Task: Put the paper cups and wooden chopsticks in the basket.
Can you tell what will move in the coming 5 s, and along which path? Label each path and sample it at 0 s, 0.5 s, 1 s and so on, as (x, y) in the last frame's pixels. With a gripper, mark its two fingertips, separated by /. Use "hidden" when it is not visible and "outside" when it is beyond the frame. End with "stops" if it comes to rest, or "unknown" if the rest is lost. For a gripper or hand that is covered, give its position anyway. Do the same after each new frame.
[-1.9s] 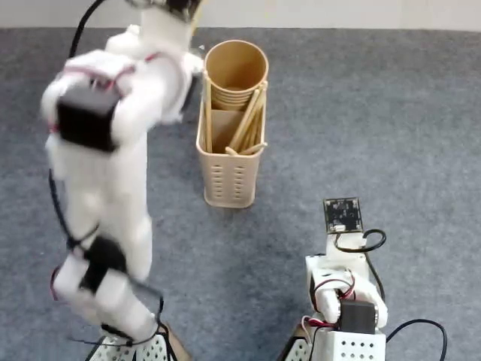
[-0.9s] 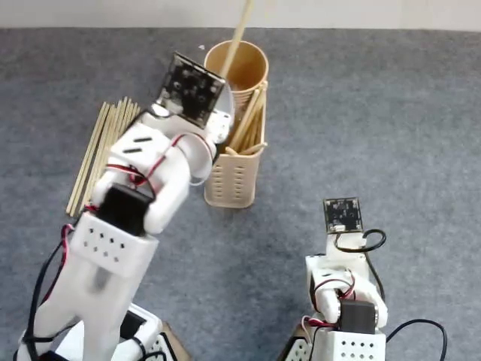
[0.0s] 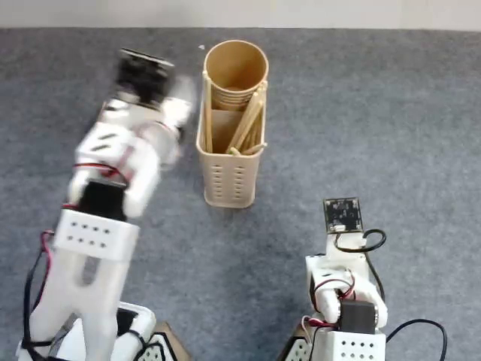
wooden chopstick: hidden (129, 167) (129, 167) (129, 167) (132, 144) (136, 121) (154, 100) (192, 80) (236, 64) (277, 124) (281, 138)
wooden chopstick: hidden (125, 164) (125, 164) (125, 164) (129, 141) (132, 118) (150, 97) (188, 78) (232, 63) (233, 109) (227, 129)
left gripper: (164, 74)/(191, 78) (92, 126)/(116, 129) (129, 154)/(144, 158) (121, 153)/(132, 155) (125, 133)/(136, 135) (130, 113)/(139, 116) (148, 96)/(157, 99) (186, 82)/(196, 86) (227, 76)/(237, 80) (221, 78)/(240, 84) (178, 63)/(205, 68)

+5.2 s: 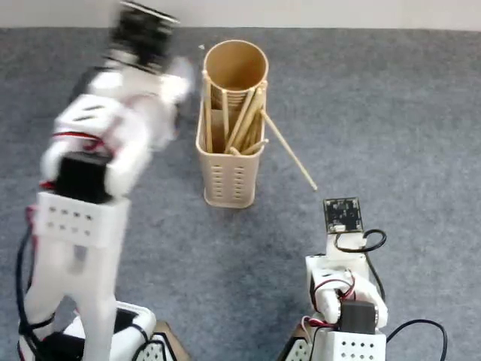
wooden chopstick: (280, 138) (280, 138) (280, 138) (280, 138) (280, 138) (280, 138) (280, 138) (286, 134) (291, 132) (287, 135) (284, 136)
wooden chopstick: (226, 134) (219, 149) (217, 152) stops
wooden chopstick: hidden (123, 159) (121, 159) (122, 156) (125, 129) (152, 51) (188, 66) (219, 102) (243, 131) stops
wooden chopstick: hidden (118, 159) (118, 159) (119, 157) (121, 131) (148, 51) (183, 65) (215, 102) (240, 133) stops
left gripper: (159, 56)/(188, 60) (111, 123)/(132, 128) (110, 149)/(126, 153) (116, 151)/(126, 154) (119, 125)/(128, 129) (146, 53)/(155, 55) (179, 73)/(192, 78) (201, 82)/(220, 89) (205, 94)/(228, 101) (134, 118)/(157, 124) (95, 135)/(115, 140)

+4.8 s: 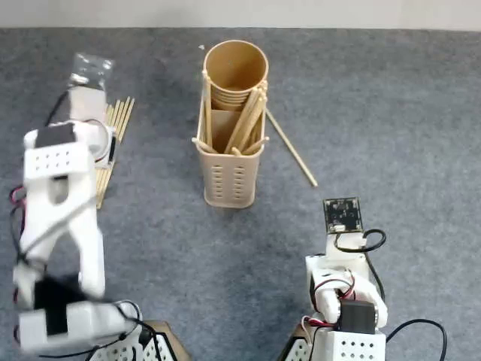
wooden chopstick: (110, 152) (113, 152) (115, 153) (114, 133) (107, 95) (138, 63) (198, 41) (242, 41) (204, 59) (218, 68) (237, 68)
wooden chopstick: (106, 157) (111, 155) (117, 153) (112, 138) (99, 108) (131, 77) (194, 48) (228, 47) (207, 61) (231, 72) (248, 71)
wooden chopstick: (103, 156) (107, 155) (110, 154) (111, 135) (104, 97) (135, 65) (195, 42) (238, 42) (199, 60) (214, 70) (233, 70)
left gripper: (92, 132)/(114, 137) (99, 139)/(117, 144) (107, 146)/(119, 151) (107, 132)/(118, 136) (100, 99)/(110, 102) (132, 66)/(146, 70) (195, 39)/(215, 45) (242, 24)/(263, 30) (197, 48)/(219, 57) (209, 79)/(223, 85) (229, 78)/(241, 83)

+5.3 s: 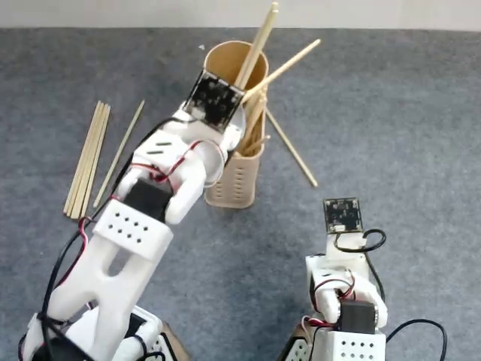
wooden chopstick: (243, 81) (222, 129) stops
wooden chopstick: (253, 92) (239, 123) (222, 188) (245, 219) (250, 226) stops
wooden chopstick: (239, 83) (210, 125) stops
left gripper: (230, 99)/(241, 105) (211, 110)/(227, 117) (179, 129)/(198, 135) (118, 146)/(141, 149) (91, 157)/(116, 159) (84, 145)/(110, 148) (85, 142)/(112, 146) (92, 156)/(125, 164) (83, 152)/(116, 161) (86, 154)/(119, 164) (90, 156)/(121, 168)

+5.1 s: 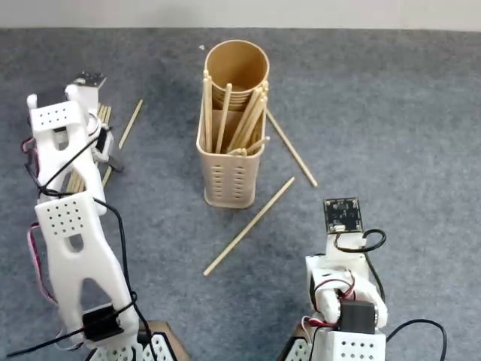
wooden chopstick: (117, 153) (119, 128) (121, 104) (155, 71) (189, 38) (216, 57) (223, 127) (224, 136) stops
wooden chopstick: (94, 162) (105, 135) (116, 108) (150, 74) (185, 41) (212, 60) (221, 135) (229, 147) stops
left gripper: (90, 156)/(122, 168) (101, 130)/(122, 138) (113, 104)/(123, 108) (151, 68)/(163, 71) (189, 32)/(204, 35) (209, 67)/(222, 72) (176, 85)/(200, 91) (53, 94)/(84, 95) (66, 159)/(87, 170) (77, 168)/(93, 180) (79, 166)/(93, 175)

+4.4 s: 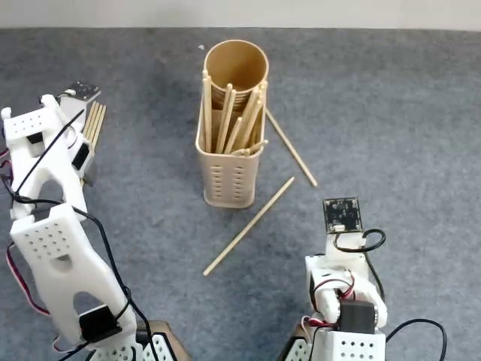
wooden chopstick: (89, 162) (90, 162) (91, 162) (96, 158) (117, 125) (136, 50) (183, 54) (225, 59) (236, 80) (211, 124) (211, 124)
wooden chopstick: (85, 161) (86, 161) (87, 160) (93, 157) (114, 123) (133, 50) (180, 53) (221, 58) (238, 82) (238, 135) (238, 135)
left gripper: (77, 168)/(93, 180) (79, 167)/(93, 176) (81, 165)/(93, 171) (88, 159)/(98, 163) (111, 122)/(120, 127) (130, 50)/(140, 52) (177, 52)/(189, 55) (218, 61)/(229, 65) (213, 85)/(226, 89) (134, 86)/(160, 90) (70, 146)/(94, 155)

